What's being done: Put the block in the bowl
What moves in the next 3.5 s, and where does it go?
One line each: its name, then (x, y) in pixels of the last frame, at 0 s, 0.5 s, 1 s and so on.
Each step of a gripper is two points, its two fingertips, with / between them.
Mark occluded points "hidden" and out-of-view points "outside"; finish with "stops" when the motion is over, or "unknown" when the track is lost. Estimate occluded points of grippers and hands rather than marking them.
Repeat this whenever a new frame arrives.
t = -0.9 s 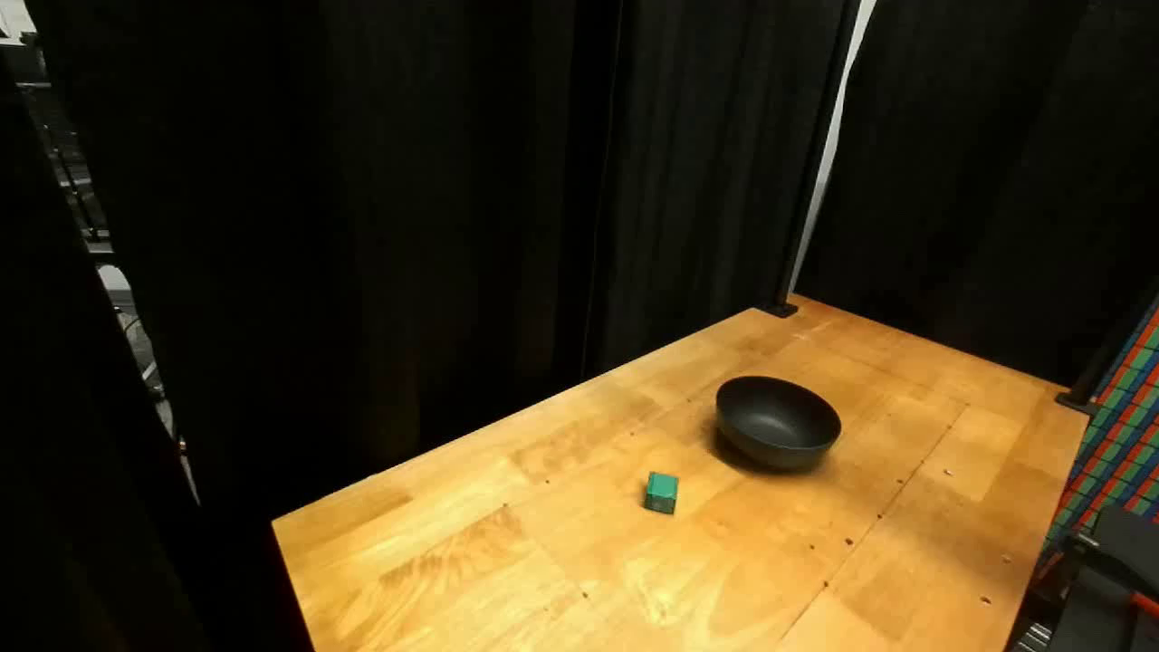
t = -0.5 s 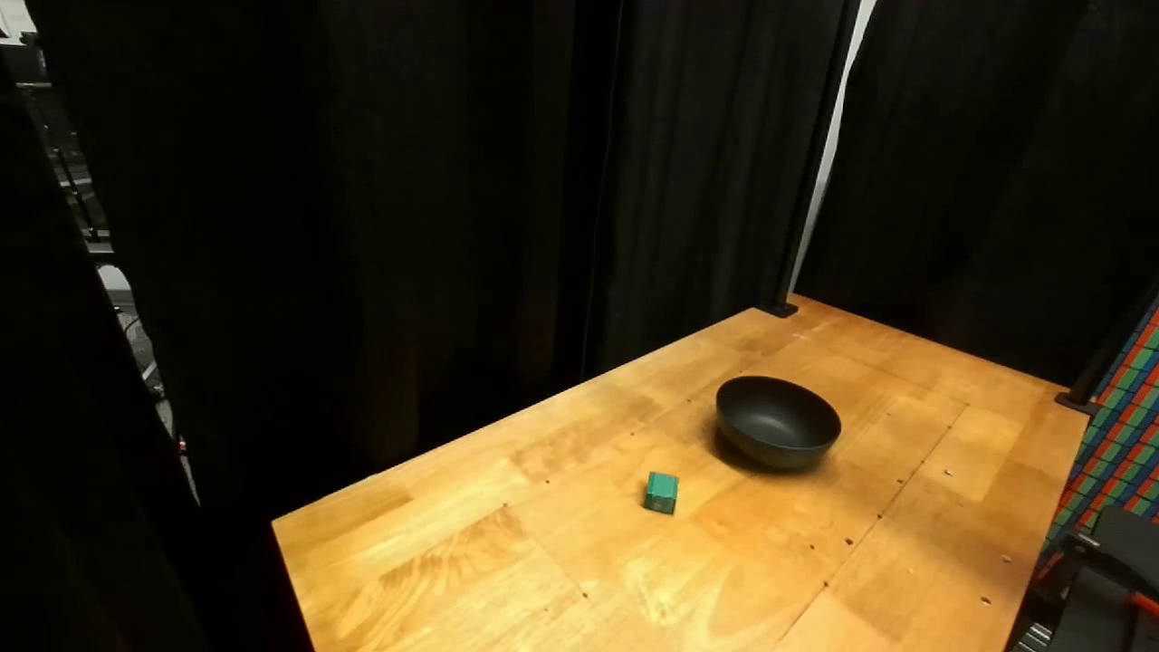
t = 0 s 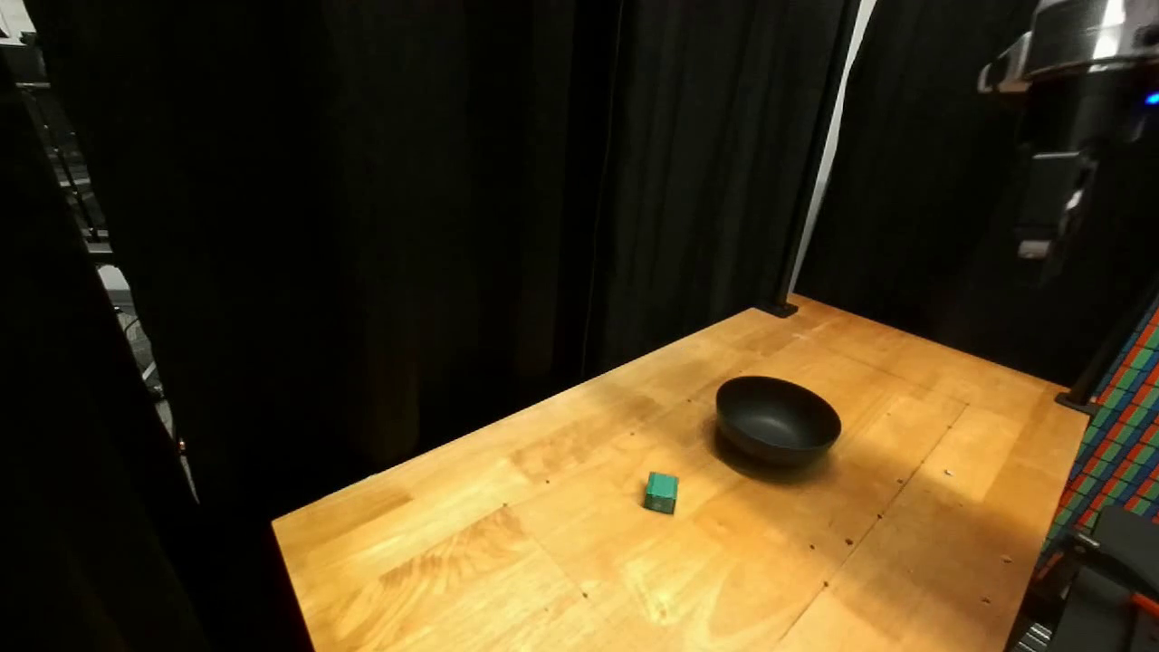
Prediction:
green block: (661, 493) (661, 493) (661, 493) (661, 492) (663, 489) (668, 479) (723, 398) (764, 424)
gripper: (1047, 272)/(1031, 284) (847, 387)/(819, 414) (752, 432)/(718, 465) (706, 466)/(670, 502) (686, 485)/(653, 518) (676, 480)/(657, 498) (736, 378)/(716, 391) (801, 342)/(769, 361)

